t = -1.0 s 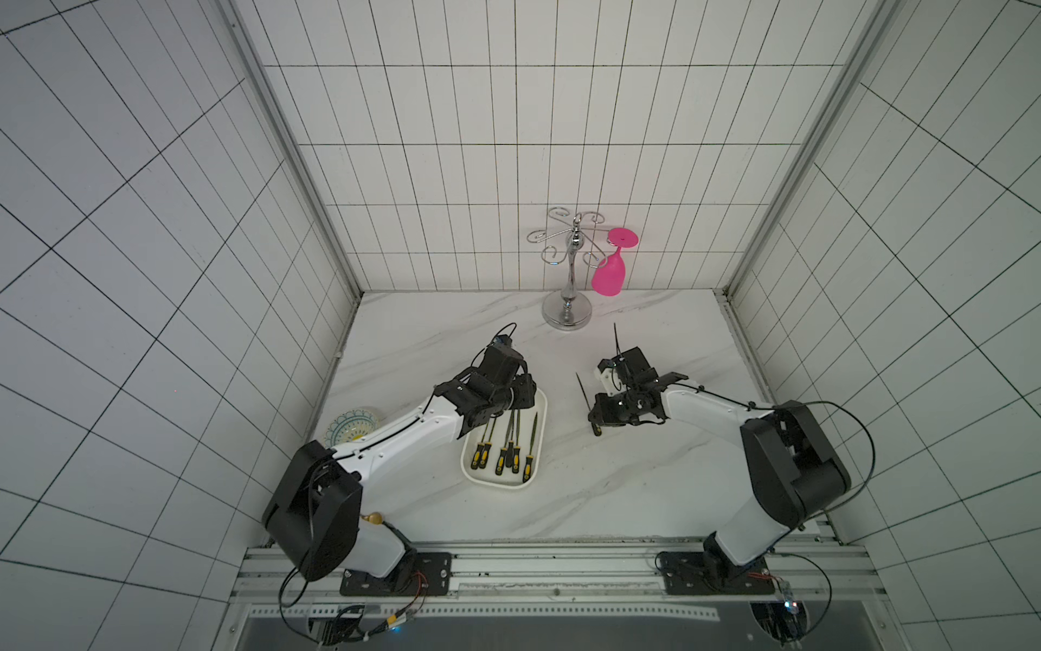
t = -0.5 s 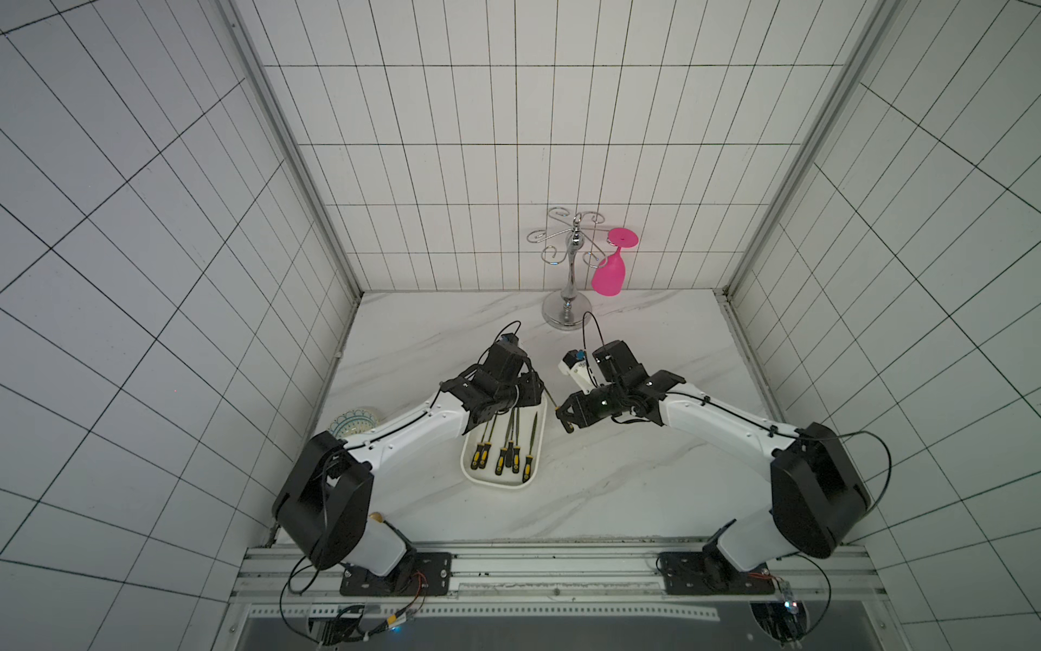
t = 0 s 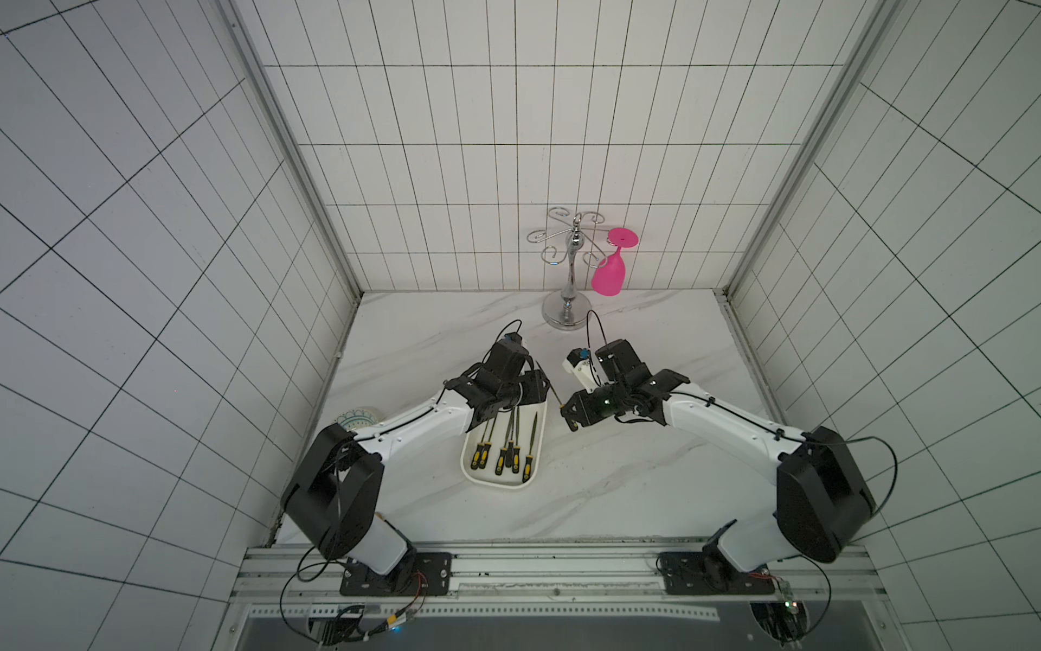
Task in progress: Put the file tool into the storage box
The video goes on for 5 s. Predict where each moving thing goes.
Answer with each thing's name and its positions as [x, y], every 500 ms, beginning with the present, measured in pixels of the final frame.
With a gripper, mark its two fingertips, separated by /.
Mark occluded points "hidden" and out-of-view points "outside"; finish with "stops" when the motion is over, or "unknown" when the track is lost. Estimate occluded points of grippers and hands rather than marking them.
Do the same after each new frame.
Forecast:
file tool with black and yellow handle: [560, 404] [560, 400] [560, 396] [533, 410] [519, 438] stops
robot's left gripper: [532, 386]/[550, 384] [537, 379]/[554, 376] [562, 372]/[563, 372] [530, 380]/[531, 380] [521, 409]/[522, 409] [496, 405]/[534, 401] [401, 376]/[442, 366] [393, 372]/[432, 361] [398, 368]/[438, 359] [395, 368]/[435, 359] [371, 380]/[410, 366]
robot's right gripper: [561, 414]/[564, 412] [557, 416]/[560, 414] [560, 409]/[563, 408] [555, 410]/[571, 403] [557, 409]/[573, 403] [595, 391]/[617, 390] [679, 377]/[723, 389] [681, 371]/[722, 378] [695, 374]/[737, 384] [686, 371]/[725, 378] [685, 371]/[725, 378]

